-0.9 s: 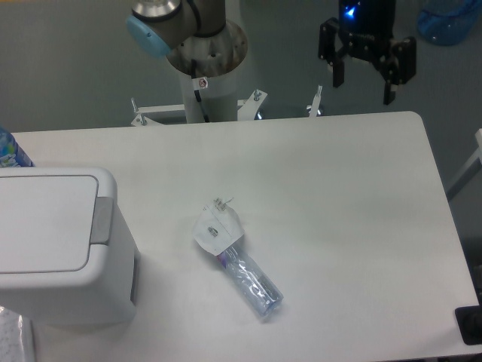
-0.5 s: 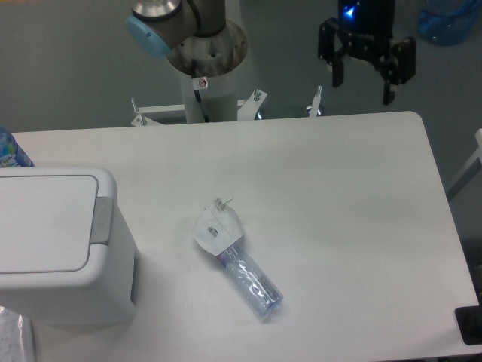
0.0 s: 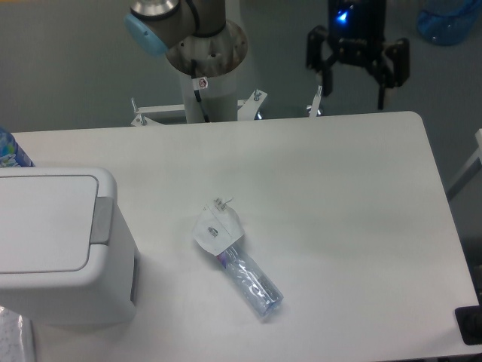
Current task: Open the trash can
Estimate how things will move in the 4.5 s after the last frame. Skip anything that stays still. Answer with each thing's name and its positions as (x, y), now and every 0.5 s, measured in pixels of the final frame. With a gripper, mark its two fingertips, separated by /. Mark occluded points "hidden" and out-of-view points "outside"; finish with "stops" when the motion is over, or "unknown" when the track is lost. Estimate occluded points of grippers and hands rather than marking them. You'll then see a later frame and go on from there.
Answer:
gripper: (381, 103)/(329, 92) (319, 155)/(259, 156) (250, 190)/(189, 187) (212, 214)/(151, 211) (192, 224)/(130, 222) (176, 228)/(115, 224) (168, 231)/(107, 228) (169, 233)/(108, 229) stops

